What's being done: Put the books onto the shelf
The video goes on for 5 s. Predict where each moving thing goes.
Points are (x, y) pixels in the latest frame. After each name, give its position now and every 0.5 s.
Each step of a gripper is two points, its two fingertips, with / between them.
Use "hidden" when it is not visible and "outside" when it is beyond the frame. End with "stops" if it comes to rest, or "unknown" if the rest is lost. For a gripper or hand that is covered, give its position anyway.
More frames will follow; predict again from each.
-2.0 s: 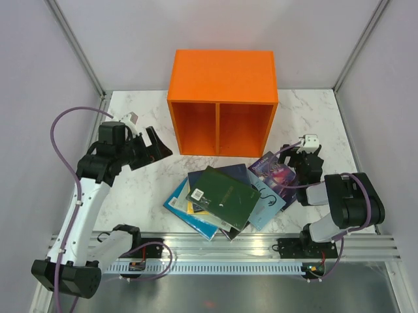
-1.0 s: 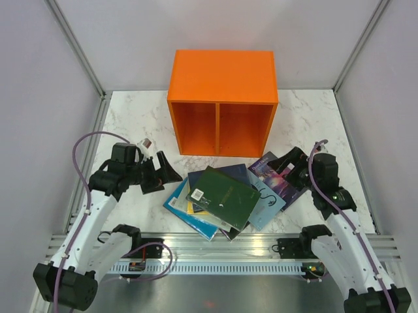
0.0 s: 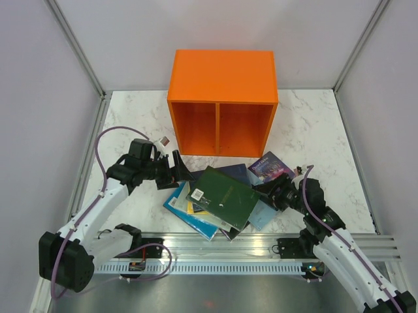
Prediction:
dark green book: (223, 198) (222, 197) (221, 193) (222, 177) (220, 152) (220, 147) (216, 144) (200, 151) (188, 148) (177, 147) (179, 157)
robot's left gripper: (180, 185)/(195, 179) (180, 187)/(195, 181) (179, 183)/(194, 177) (179, 167)/(195, 164) (177, 160)/(195, 159) (178, 158)/(192, 147) (182, 160)/(191, 144) (183, 163)/(193, 146) (183, 145)/(184, 142) (171, 145)/(173, 144) (174, 155)/(177, 155)
robot's right gripper: (253, 188)/(257, 196) (252, 190)/(253, 192) (252, 183)/(252, 183) (251, 161)/(251, 161) (250, 140)/(250, 140) (254, 138)/(254, 138) (254, 133)/(254, 133) (229, 147)/(229, 147) (228, 151)/(228, 151) (237, 151)/(241, 168) (242, 160)/(248, 177)

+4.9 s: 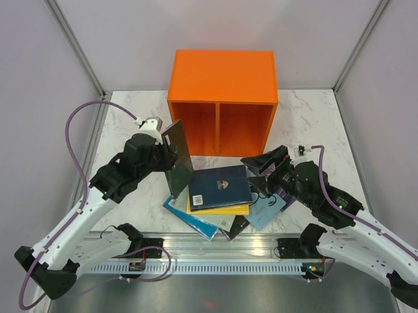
dark green book: (178, 158) (185, 147) (188, 140) (192, 133) (194, 129) (195, 126) stops
navy book with crest: (219, 187) (219, 187) (219, 187) (219, 187) (219, 187) (219, 187) (219, 187) (219, 187) (219, 189) (218, 195) (216, 201)
yellow book: (217, 194) (217, 194) (217, 194) (217, 194) (217, 194) (217, 194) (217, 194) (217, 194) (218, 196) (218, 201) (218, 205)
robot's left gripper: (173, 155)/(176, 155) (181, 143)/(184, 143) (189, 138)/(191, 137) (191, 128)/(193, 127) (195, 124)/(197, 123) (187, 125)/(199, 116) (177, 124)/(195, 113) (171, 135)/(191, 130) (187, 172)/(203, 170) (192, 180)/(207, 179) (185, 198)/(199, 197)
robot's right gripper: (242, 160)/(248, 177) (249, 163)/(255, 180) (254, 167)/(260, 184) (251, 175)/(259, 191) (259, 182)/(265, 197) (268, 181)/(270, 197) (256, 182)/(263, 198) (243, 179)/(257, 192) (237, 189)/(252, 201) (237, 185)/(250, 197) (234, 177)/(245, 189)

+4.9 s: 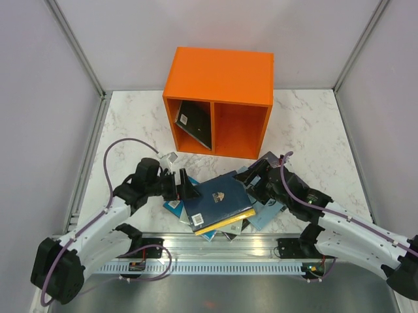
navy book with crest: (216, 201) (216, 202) (215, 203) (215, 203) (215, 203) (204, 200) (196, 205) (199, 202) (203, 200) (208, 198) (232, 177)
yellow book: (218, 205) (217, 206) (216, 207) (215, 208) (214, 208) (205, 205) (199, 207) (198, 205) (198, 203) stops
robot's left gripper: (186, 196)/(200, 194) (180, 172)/(198, 172) (189, 177)/(207, 176) (187, 187)/(204, 186) (187, 186)/(205, 186) (187, 186)/(205, 185) (185, 189)/(203, 188) (187, 186)/(204, 184) (193, 188)/(208, 185) (196, 188)/(211, 183) (186, 164)/(204, 160)
robot's right gripper: (235, 177)/(246, 190) (246, 184)/(257, 198) (226, 198)/(238, 211) (230, 206)/(245, 218) (227, 207)/(243, 217) (220, 196)/(235, 207) (207, 194)/(222, 205) (203, 198)/(218, 208) (212, 186)/(218, 190) (214, 185)/(217, 187) (238, 165)/(242, 167)

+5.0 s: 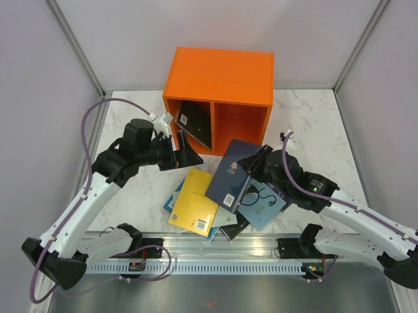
navy book with crest: (234, 175) (240, 140) (240, 136) (243, 130) (246, 127) (245, 131) (244, 132) (245, 130) (242, 126) (240, 121) (240, 122)
robot's left gripper: (185, 164)/(202, 161) (175, 180)/(193, 180) (177, 192)/(195, 194) (178, 193)/(195, 196) (177, 192)/(195, 196) (174, 195)/(192, 199) (168, 198)/(187, 201) (164, 200)/(183, 202) (163, 198)/(182, 200) (163, 194)/(183, 196) (162, 192)/(181, 194)
robot's right gripper: (240, 161)/(244, 163) (250, 126)/(254, 128) (250, 123)/(254, 126) (251, 116)/(255, 119) (254, 116)/(257, 119) (254, 125)/(257, 128) (249, 119)/(253, 122) (250, 117)/(253, 120) (249, 119)/(252, 121) (240, 117)/(249, 123) (232, 133)/(250, 143)

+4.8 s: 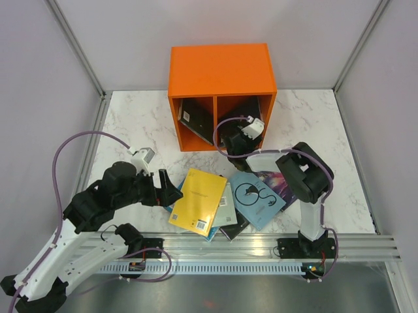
yellow book: (198, 202) (198, 202) (198, 202) (198, 200) (201, 200) (204, 201) (223, 184) (243, 166) (252, 145) (248, 127) (244, 121)
robot's left gripper: (163, 192)/(182, 193) (165, 193)/(185, 195) (177, 193)/(196, 193) (180, 193)/(198, 190) (185, 194)/(201, 190) (189, 191)/(204, 187) (187, 189)/(202, 185) (181, 186)/(197, 184) (179, 189)/(196, 187) stops
robot's right gripper: (232, 129)/(248, 139) (231, 132)/(251, 142) (209, 183)/(228, 187) (202, 191)/(219, 198) (202, 197)/(211, 201) (210, 202)/(218, 204) (203, 197)/(204, 198) (238, 179)/(240, 180) (253, 146)/(255, 147) (247, 124)/(249, 126) (243, 116)/(244, 118)

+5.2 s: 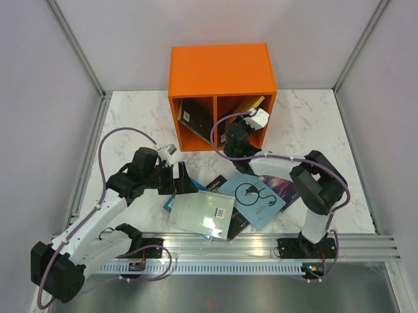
yellow book: (242, 121) (240, 120) (237, 121) (235, 123) stops
pale grey-green book: (201, 213) (201, 213) (201, 213) (201, 213) (201, 213) (201, 215) (201, 216) (199, 221) (196, 229) (187, 231) (184, 233)
robot's left gripper: (181, 190)/(197, 190) (182, 192)/(198, 192) (181, 191)/(198, 191) (179, 189)/(196, 190) (179, 190)/(196, 190) (178, 191)/(195, 191) (174, 198)/(192, 193) (181, 200)/(197, 193) (186, 200)/(201, 191) stops
robot's right gripper: (244, 113)/(246, 114) (238, 119)/(240, 121) (230, 117)/(236, 123) (223, 122)/(238, 135) (237, 145)/(255, 154) (204, 161)/(223, 165) (219, 198)/(240, 204) (224, 210)/(244, 216) (202, 226)/(220, 228) (191, 240)/(199, 240) (193, 242)/(201, 242)

